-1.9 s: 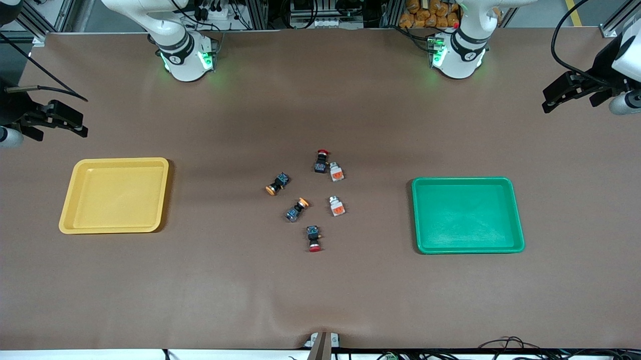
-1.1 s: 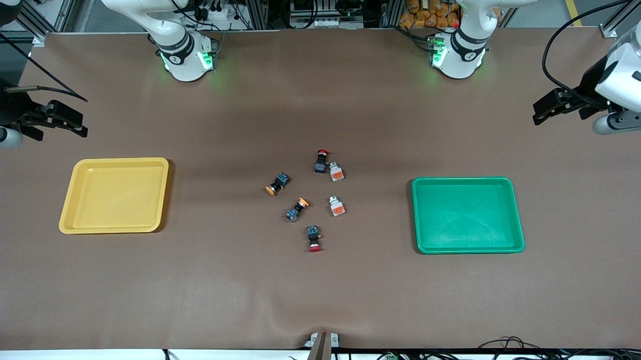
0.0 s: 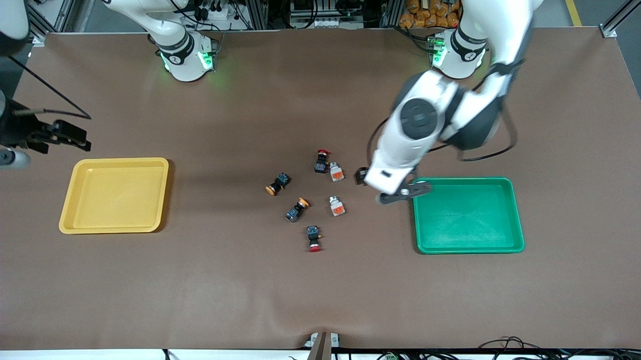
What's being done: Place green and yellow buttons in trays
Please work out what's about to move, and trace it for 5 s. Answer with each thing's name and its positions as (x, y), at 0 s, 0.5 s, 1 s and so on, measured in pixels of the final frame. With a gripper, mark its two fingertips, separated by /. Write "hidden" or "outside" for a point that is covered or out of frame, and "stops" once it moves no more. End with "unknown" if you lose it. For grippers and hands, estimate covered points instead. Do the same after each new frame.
white and orange button switch: (337, 172) hidden hidden hidden hidden hidden hidden (424, 191) (455, 196) (482, 206) (490, 214)
robot's left gripper: (364, 184)/(394, 176) (332, 186)/(357, 175) (325, 185)/(348, 173) (327, 180)/(349, 168) (331, 175)/(346, 167) (339, 175)/(349, 170) (356, 173)/(367, 168) (410, 192)/(423, 188) (454, 203)/(467, 200) (477, 212)/(489, 210) (485, 221)/(497, 219)
robot's right gripper: (50, 151)/(89, 149) (60, 174)/(98, 172) (82, 170)/(115, 177) (142, 158)/(172, 173) (172, 156)/(201, 173) (212, 164)/(238, 182) (235, 175)/(259, 193) (263, 175)/(285, 191) (267, 177)/(287, 193) (268, 180)/(286, 194) (274, 182)/(282, 189)

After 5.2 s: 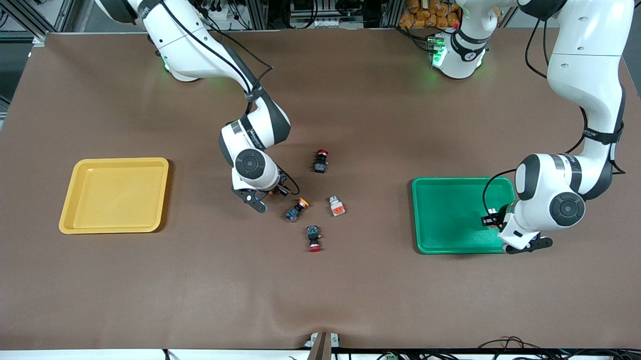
yellow-capped black button: (277, 184) (248, 182) (200, 184) (153, 186) (111, 188) (100, 190) (106, 192) (106, 192) (106, 192) (106, 192) hidden
robot's left gripper: (486, 221)/(499, 219) (476, 223)/(504, 218) (446, 217)/(474, 211) (407, 210)/(435, 203) (362, 208)/(389, 200) (338, 206)/(365, 198) (329, 204)/(356, 197) (328, 209)/(355, 205) (325, 210)/(351, 206) (327, 210)/(349, 207) (333, 213)/(344, 211)
robot's right gripper: (271, 181)/(279, 187) (241, 180)/(251, 187) (194, 183)/(205, 189) (143, 186)/(154, 189) (107, 191)/(117, 191) (97, 193)/(106, 192) (93, 194)/(111, 191) (92, 193)/(114, 189) (105, 188)/(128, 188) (131, 184)/(155, 187) (154, 184)/(180, 191)

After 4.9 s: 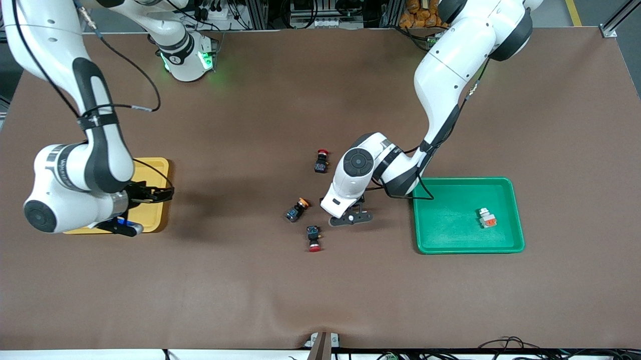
white and orange button switch: hidden hidden (432, 207) (449, 206) (461, 208) (457, 213) stops
yellow-capped black button: (296, 209) (296, 209) (296, 209) (296, 209) (296, 209) (292, 210) (267, 211) (220, 207) (173, 202) (133, 202) (133, 197)
robot's left gripper: (332, 211)/(344, 209) (361, 225)/(373, 223) (427, 215)/(439, 214) (442, 211)/(454, 209) (456, 214)/(468, 212) (454, 218)/(482, 214) (475, 226)/(506, 223) (513, 205)/(554, 209) (524, 191)/(567, 193) (549, 165)/(595, 168) (567, 153)/(615, 155)
robot's right gripper: (147, 184)/(172, 189) (184, 182)/(210, 193) (221, 197)/(245, 212) (266, 205)/(288, 220) (289, 207)/(305, 218) (293, 211)/(300, 216) (266, 212)/(273, 218) (218, 215)/(227, 220) (169, 203)/(179, 207) (132, 201)/(141, 202) (130, 196)/(138, 197)

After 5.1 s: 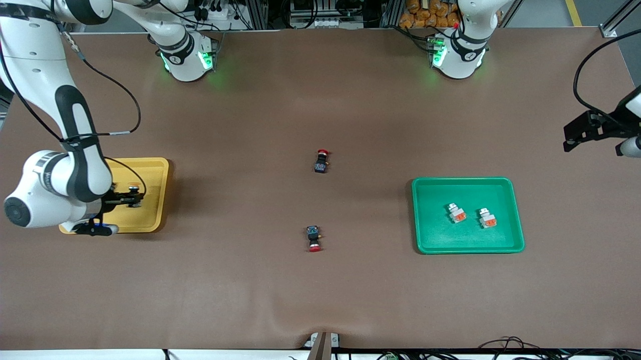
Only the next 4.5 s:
robot's left gripper: (566, 149)/(614, 152) (562, 128)/(608, 129) (546, 114)/(591, 115) (542, 109)/(585, 111) (543, 108)/(586, 110) (546, 107)/(589, 109) (546, 107)/(589, 109) (546, 107)/(589, 109) (546, 107)/(590, 109) (549, 104)/(593, 105)
robot's right gripper: (133, 195)/(141, 195) (129, 194)/(137, 194) (118, 198)/(141, 197) (108, 218)/(133, 215) (79, 232)/(111, 225) (22, 189)/(61, 181) (25, 149)/(65, 147) (39, 135)/(76, 135) stops

